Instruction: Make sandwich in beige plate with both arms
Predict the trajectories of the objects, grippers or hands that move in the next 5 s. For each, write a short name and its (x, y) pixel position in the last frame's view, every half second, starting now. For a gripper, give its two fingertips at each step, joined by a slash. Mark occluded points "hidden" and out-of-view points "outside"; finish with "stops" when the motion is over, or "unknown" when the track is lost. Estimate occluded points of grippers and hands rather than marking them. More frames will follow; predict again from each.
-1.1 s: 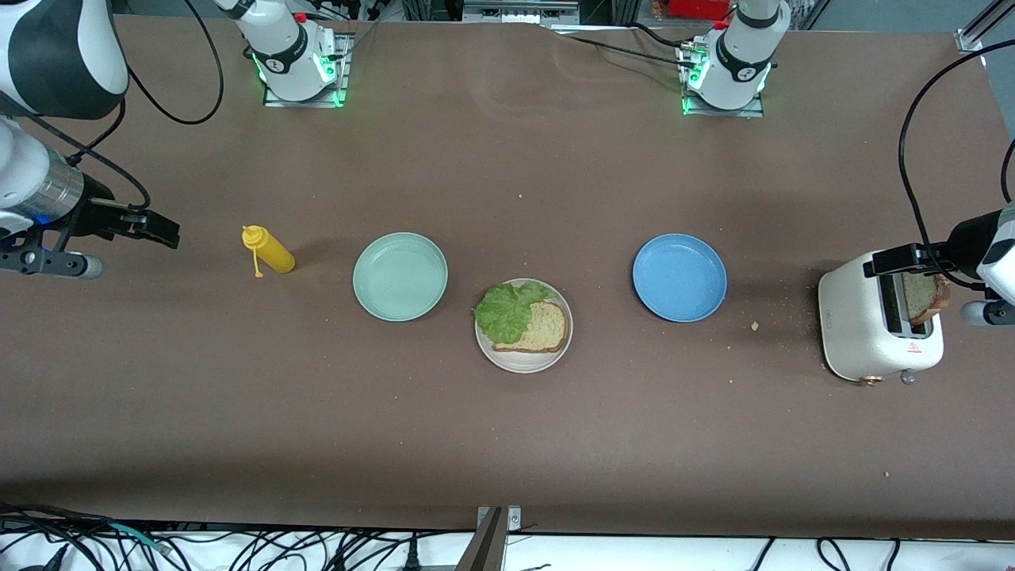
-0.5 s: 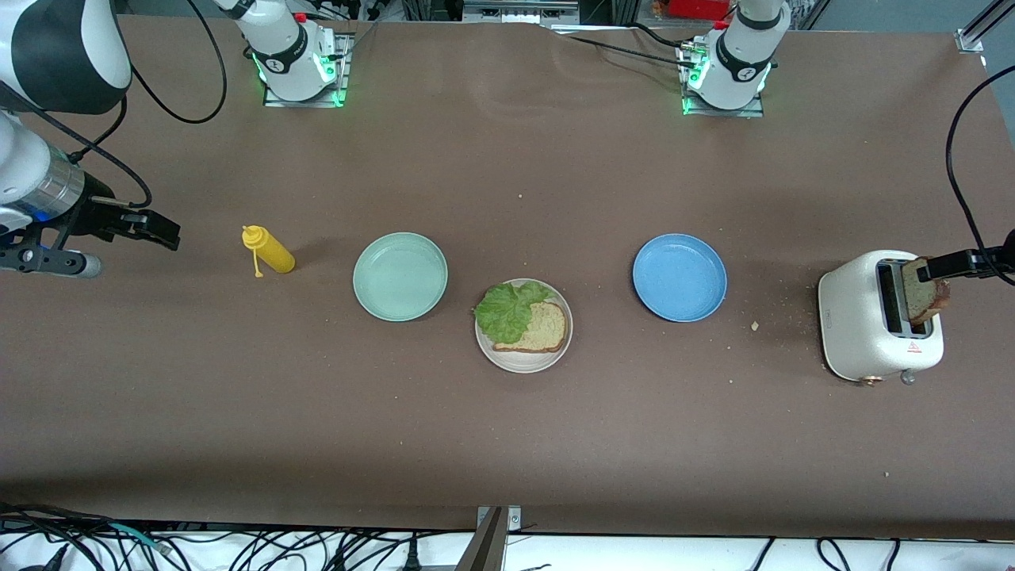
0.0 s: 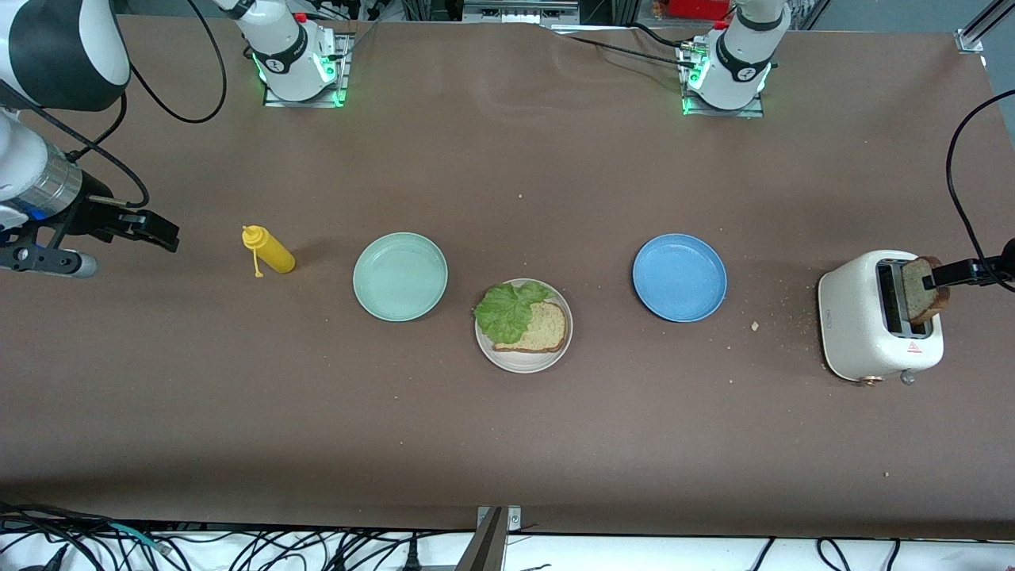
slice of toasted bread: (923, 292) (924, 292) (931, 288) (957, 268) (921, 253) (781, 259) (681, 259) (614, 288) (547, 318) (520, 314) (519, 304)
robot's left gripper: (926, 284)/(977, 280) (919, 280)/(962, 279) (927, 277)/(936, 277) (973, 250)/(978, 250) (932, 235)/(937, 235) (790, 247)/(792, 248) (695, 246)/(696, 248) (628, 276)/(630, 278) (560, 306)/(562, 307) (527, 300)/(529, 301) (531, 293)/(536, 296)
robot's right gripper: (113, 237)/(172, 246) (114, 237)/(173, 246) (114, 238)/(173, 246) (115, 238)/(174, 247) (116, 241)/(175, 250) (121, 242)/(179, 250) (126, 245)/(183, 253) stops

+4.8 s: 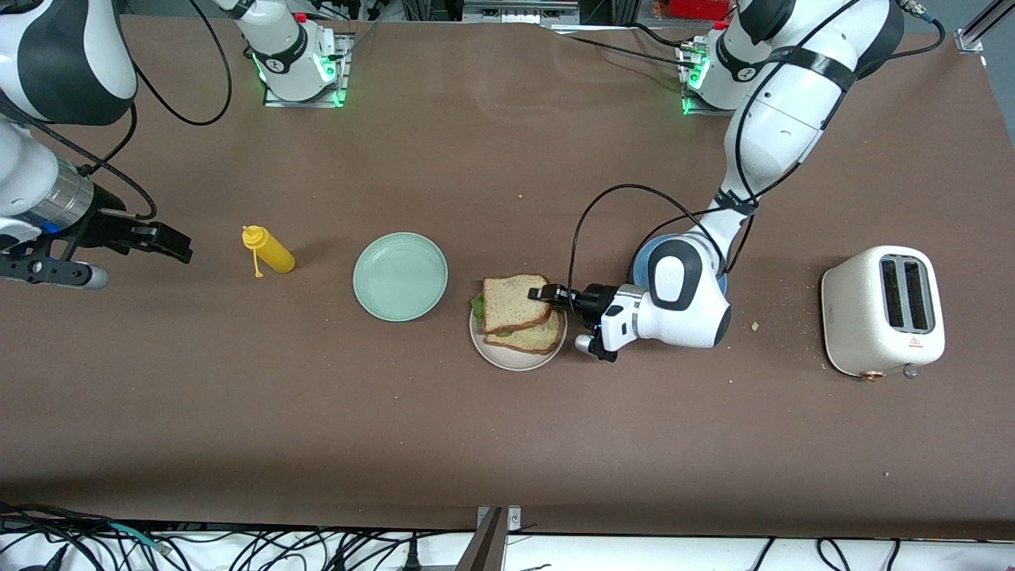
robot's left gripper: (529, 293)/(531, 294) (536, 296)/(549, 304) (568, 319)/(589, 329) (647, 337)/(680, 347) (745, 325)/(786, 335) (786, 319)/(832, 326) (814, 317)/(864, 324) (841, 296)/(896, 299) (854, 272)/(914, 275) (847, 251)/(910, 254) (863, 199)/(929, 204)

